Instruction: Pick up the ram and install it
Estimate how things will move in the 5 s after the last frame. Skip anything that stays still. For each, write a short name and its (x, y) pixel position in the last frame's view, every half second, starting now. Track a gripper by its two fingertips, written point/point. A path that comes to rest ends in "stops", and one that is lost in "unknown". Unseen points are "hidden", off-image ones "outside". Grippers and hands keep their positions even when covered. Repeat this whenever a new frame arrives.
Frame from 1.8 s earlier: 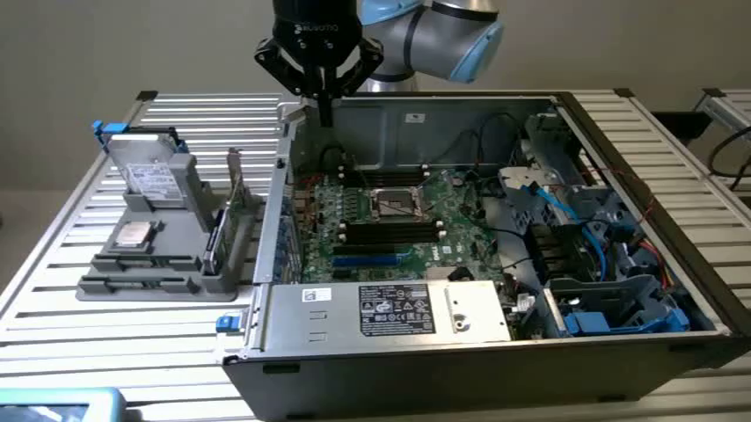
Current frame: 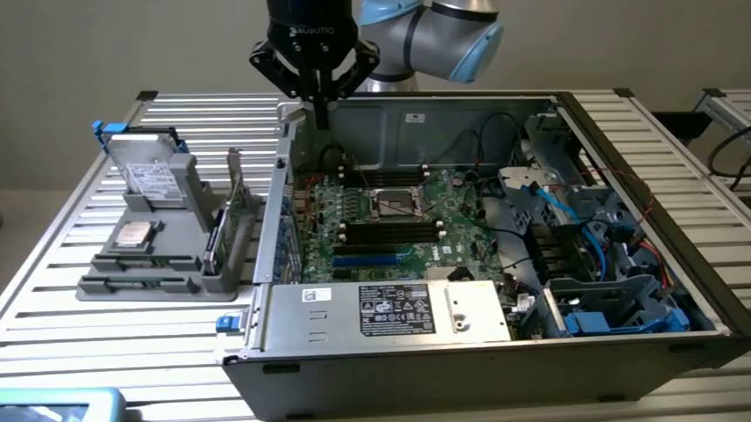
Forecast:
gripper: (323, 126)/(323, 126) (315, 130)/(314, 130) (299, 132)/(298, 132) (283, 136)/(282, 136) (269, 143)/(268, 143) (251, 149)/(250, 149) (235, 156)/(234, 156) (226, 166)/(225, 166) (212, 173)/(211, 173) (193, 177)/(192, 177) (173, 181)/(173, 181)

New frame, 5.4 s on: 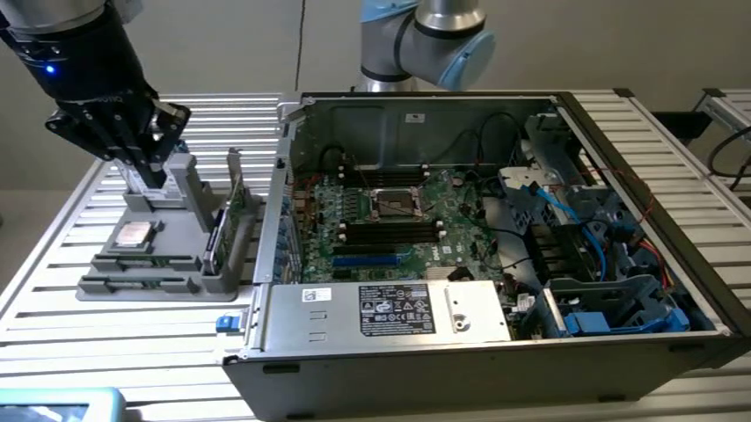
gripper: (158, 184)/(157, 184) (140, 189)/(139, 189) (124, 194)/(123, 194) (114, 198)/(113, 198) (107, 199)/(106, 199) stops

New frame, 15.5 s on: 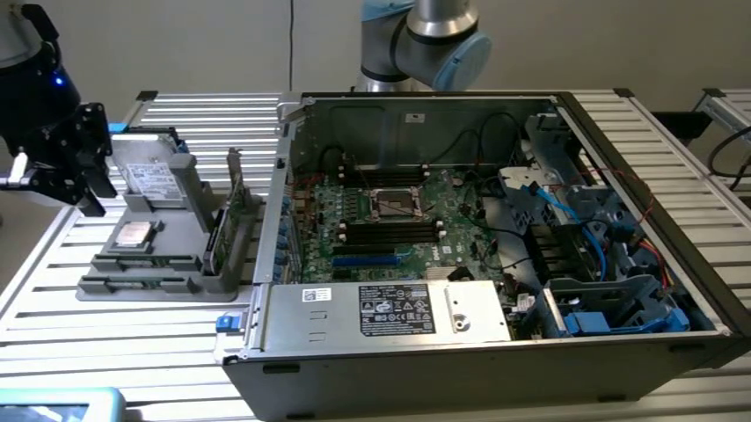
gripper: (107, 198)/(96, 216) (110, 204)/(100, 221) (114, 209)/(104, 226) (117, 215)/(107, 232) (118, 220)/(107, 238) (120, 225)/(110, 242) (124, 230)/(114, 247) (127, 234)/(118, 252) (130, 238)/(121, 256) (131, 243)/(122, 261) (132, 249)/(123, 266)

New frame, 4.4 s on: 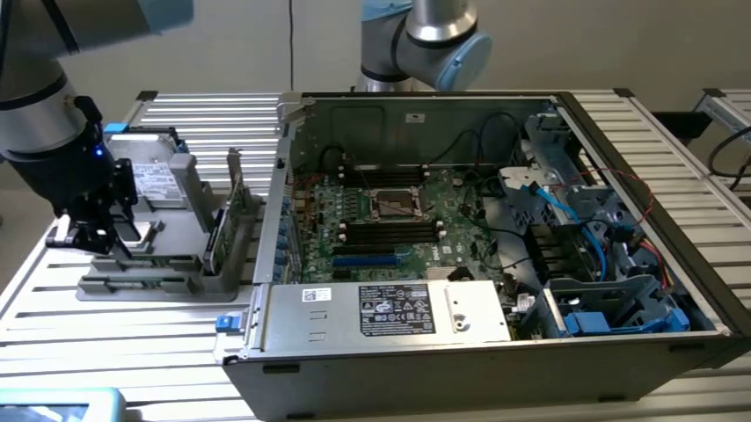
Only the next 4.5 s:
gripper: (131, 242)/(122, 259) (132, 248)/(123, 266) (136, 252)/(127, 269) (138, 256)/(130, 273) (141, 260)/(132, 278) (142, 264)/(134, 281) (145, 266)/(137, 283) (146, 267)/(138, 285) stops

